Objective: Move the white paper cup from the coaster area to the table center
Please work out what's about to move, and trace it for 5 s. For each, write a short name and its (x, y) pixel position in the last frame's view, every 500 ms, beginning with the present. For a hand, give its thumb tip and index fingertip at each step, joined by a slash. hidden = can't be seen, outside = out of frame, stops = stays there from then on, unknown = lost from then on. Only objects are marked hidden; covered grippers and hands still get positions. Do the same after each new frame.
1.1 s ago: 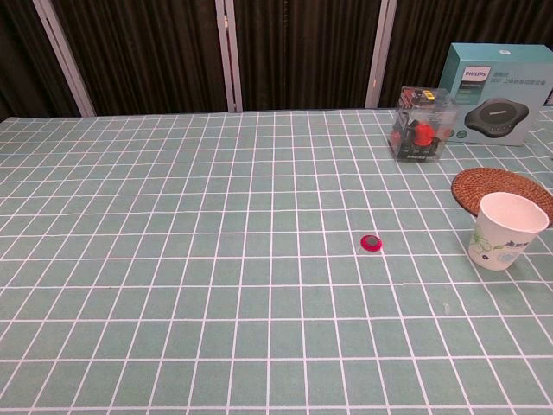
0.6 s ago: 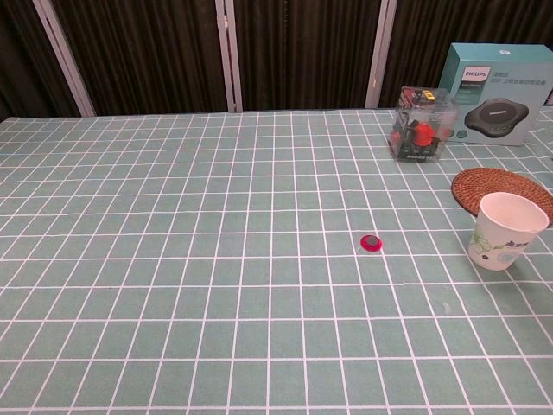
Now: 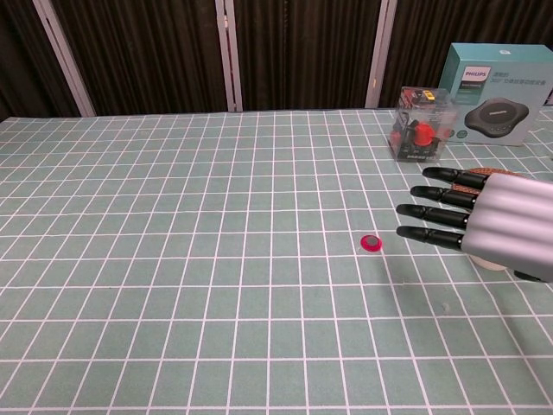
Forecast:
white paper cup: (505, 231) (507, 230) (511, 221) (480, 206) (446, 217) (446, 238) (459, 255) (463, 259) (464, 257) (460, 249) (435, 216)
five-fingered robot hand: (516, 274)/(397, 231) (522, 252)/(435, 226) (520, 240)/(447, 214) (491, 224)/(429, 186) (452, 241)/(400, 187) (466, 262)/(396, 193) (493, 288)/(394, 225) (497, 300)/(388, 255) (486, 292)/(385, 258) (468, 274)/(382, 241) (434, 242)/(371, 189)

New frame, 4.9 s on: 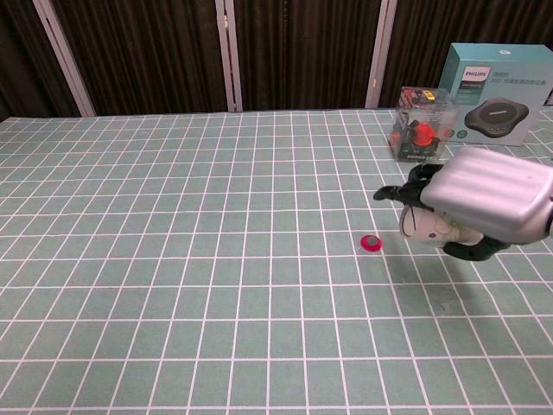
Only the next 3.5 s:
white paper cup: (442, 220) (404, 201) (372, 196) (358, 196) (360, 208) (372, 214) (386, 222) (386, 222)
five-fingered robot hand: (444, 248)/(374, 197) (394, 217)/(357, 156) (360, 210)/(332, 148) (345, 211)/(320, 148) (351, 231)/(322, 159) (376, 239)/(342, 164) (411, 234)/(373, 150) (548, 182)/(508, 52)

